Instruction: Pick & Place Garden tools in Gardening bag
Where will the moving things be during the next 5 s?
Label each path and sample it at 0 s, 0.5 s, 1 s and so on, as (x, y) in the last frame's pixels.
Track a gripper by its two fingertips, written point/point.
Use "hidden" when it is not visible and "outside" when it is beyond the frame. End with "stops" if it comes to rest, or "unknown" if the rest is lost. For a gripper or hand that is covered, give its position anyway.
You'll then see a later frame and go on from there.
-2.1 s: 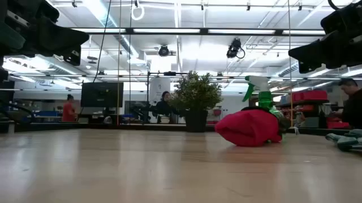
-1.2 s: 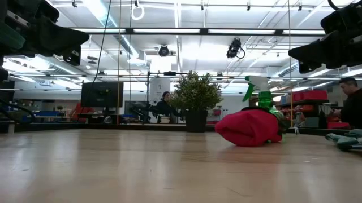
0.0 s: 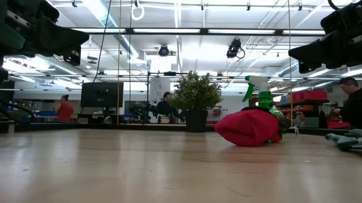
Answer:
robot's left gripper: (86, 38)/(85, 37) (86, 38)/(85, 37) (86, 38)/(85, 37) (86, 38)/(85, 37) (86, 38)/(85, 37) (86, 38)/(85, 37) (86, 38)/(85, 37) (86, 38)/(85, 37) (86, 38)/(85, 37) (89, 31)/(88, 29) (86, 4)/(84, 2)
robot's right gripper: (291, 53)/(290, 54) (291, 53)/(290, 54) (291, 53)/(290, 54) (291, 53)/(290, 54) (291, 53)/(290, 54) (290, 51)/(289, 52) (286, 46)/(285, 47) (284, 35)/(283, 36) (284, 16)/(284, 17) outside outside

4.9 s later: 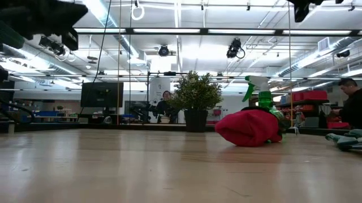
robot's left gripper: (86, 8)/(85, 6) outside outside stops
robot's right gripper: outside outside outside outside outside (269, 7)/(269, 8) (269, 23)/(269, 24) (281, 35)/(281, 36) (286, 51)/(287, 53) (283, 82)/(284, 83) (274, 96)/(278, 97)

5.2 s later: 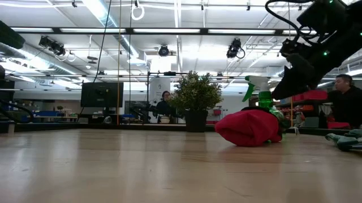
green spray bottle: (266, 112) (266, 112) (266, 112) (266, 112) (266, 112) (266, 112) (266, 112) (266, 112) (263, 104) (248, 70) (237, 41)
robot's right gripper: (270, 97)/(275, 99) (267, 97)/(274, 98) (264, 93)/(270, 96) (267, 81)/(273, 82) (263, 76)/(270, 80) (253, 78)/(261, 82) (253, 81)/(259, 84) (254, 82)/(257, 83) (255, 82)/(256, 83) (244, 46)/(245, 47) (240, 14)/(241, 16)

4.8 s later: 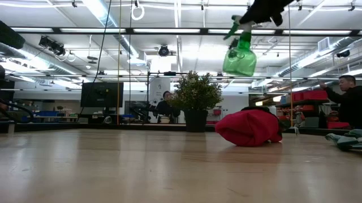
green spray bottle: (240, 49) (233, 29) (219, 13) (204, 12) (188, 16) (183, 21) (180, 24) stops
robot's left gripper: outside outside outside outside outside outside outside (154, 1)/outside (167, 4)/outside (182, 10)/(187, 4) (181, 11)/(187, 6)
robot's right gripper: (240, 21)/(242, 23) (237, 1)/(238, 3) outside outside outside outside/(189, 2) stops

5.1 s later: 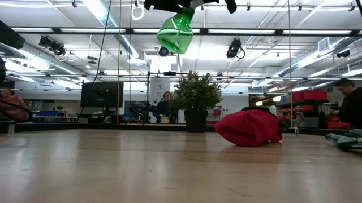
green spray bottle: (178, 25) (178, 24) (177, 24) (178, 24) (178, 24) (178, 24) (177, 24) (173, 23) (166, 16) (153, 2) (141, 1)
robot's left gripper: (181, 11)/(187, 6) (184, 14)/(191, 9) (186, 12)/(193, 8) (187, 15)/(194, 12) (189, 15)/(194, 13) (189, 15)/(193, 13) (189, 15)/(193, 13) (186, 14)/(191, 12) (178, 3)/(182, 1) outside outside
robot's right gripper: outside/(191, 2) outside/(191, 2) outside/(191, 1) outside/(191, 2) outside/(191, 2) outside/(191, 2) outside/(192, 3) outside/(194, 3) outside stops

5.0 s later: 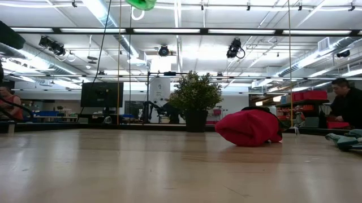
green spray bottle: (141, 1) (128, 1) (113, 2) (99, 1) (90, 0) hidden hidden hidden hidden hidden hidden

